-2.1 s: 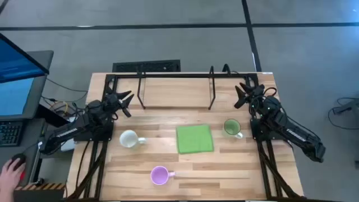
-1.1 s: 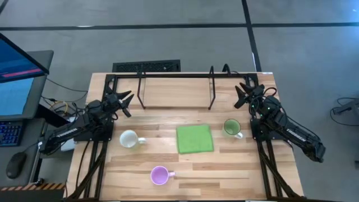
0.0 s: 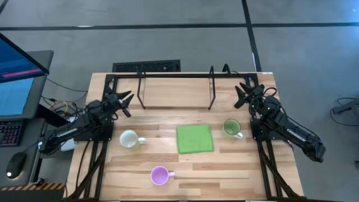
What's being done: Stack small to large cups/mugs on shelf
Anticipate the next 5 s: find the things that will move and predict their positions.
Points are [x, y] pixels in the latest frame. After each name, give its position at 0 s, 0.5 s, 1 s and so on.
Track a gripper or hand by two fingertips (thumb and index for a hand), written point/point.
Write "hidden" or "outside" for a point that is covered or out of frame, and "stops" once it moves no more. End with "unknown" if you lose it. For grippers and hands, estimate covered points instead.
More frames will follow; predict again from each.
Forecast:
robot's left gripper: [132, 91]/[134, 94] [132, 91]/[134, 94] [132, 91]/[134, 94] [132, 91]/[134, 94] [132, 91]/[134, 94] [131, 91]/[134, 93] [131, 90]/[134, 93] [131, 90]/[134, 93] [131, 96]/[132, 100] [133, 99]/[133, 103] [133, 99]/[134, 105]

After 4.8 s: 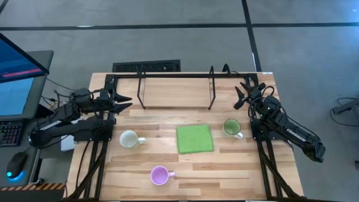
robot's left gripper: [133, 98]/[133, 103] [134, 100]/[134, 110] [130, 108]/[131, 118] [123, 117]/[127, 125] [122, 128]/[127, 136] [118, 129]/[126, 137] [121, 131]/[129, 139] [121, 131]/[129, 139] [121, 132]/[129, 140] [122, 130]/[130, 137] [122, 130]/[130, 137]

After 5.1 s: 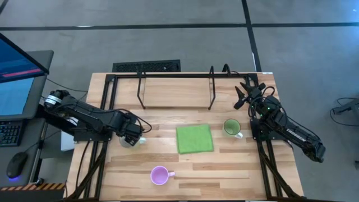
pale green mug with white interior: [131, 139] [131, 139] [133, 139] [133, 139] [137, 135] [141, 130] [146, 125] [149, 113] [152, 101] [151, 90] [152, 86]
robot's left gripper: [123, 131]/[129, 136] [124, 132]/[128, 135] [126, 132]/[127, 133] [126, 132]/[127, 133] [127, 131]/[128, 131] [135, 125]/[135, 125] [142, 116]/[142, 116] [145, 103]/[145, 103] [153, 90]/[153, 91] [152, 80]/[152, 80] [156, 74]/[155, 74]

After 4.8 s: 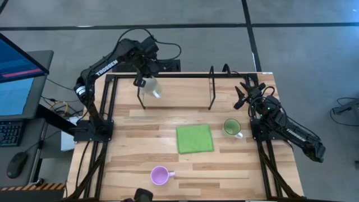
pale green mug with white interior: [150, 86] [155, 84] [156, 85] [154, 86] [154, 87] [154, 87] [154, 88] [157, 88] stops
human hand on the left: outside [125, 201]/[134, 199] [130, 201]/[140, 195] [135, 199]/[144, 192] [140, 197]/[148, 191] [142, 196]/[150, 189] [144, 194]/[152, 187] [145, 194]/[153, 187] [146, 193]/[156, 186] stops
robot's left gripper: [152, 77]/[152, 77] [156, 74]/[156, 74] [158, 75]/[158, 76] [157, 78]/[157, 78] [158, 80]/[158, 80] [159, 80]/[159, 80] [159, 81]/[159, 81] [162, 80]/[161, 81] [163, 80]/[162, 80] [165, 77]/[164, 78] [166, 78]/[165, 79]

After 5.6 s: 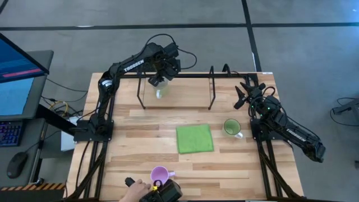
human hand on the left: [148, 193]/[158, 184] [143, 195]/[155, 185] [138, 196]/[152, 186] outside outside outside outside outside outside outside outside
robot's left gripper: [167, 77]/[164, 81] [165, 74]/[160, 79] [163, 73]/[158, 77] [168, 66]/[165, 72] [159, 62]/[156, 71] [153, 72]/[151, 80] [129, 85]/[130, 93] [123, 90]/[125, 97] [128, 92]/[130, 98] [132, 93]/[135, 99] [133, 93]/[136, 98]
robot's right gripper: [235, 86]/[240, 83] [235, 86]/[240, 83] [235, 86]/[240, 83] [235, 86]/[240, 83] [235, 87]/[239, 83] [233, 89]/[237, 85] [231, 91]/[234, 87] [229, 95]/[232, 90] [228, 96]/[231, 92] [228, 97]/[231, 92] [230, 101]/[232, 95]

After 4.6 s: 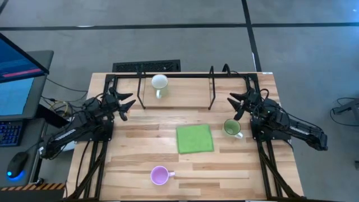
robot's right gripper: [227, 99]/[230, 94] [231, 100]/[232, 95] [229, 105]/[230, 99] [225, 111]/[225, 104] [225, 111]/[226, 104] [232, 116]/[230, 106] [231, 125]/[228, 116] stops

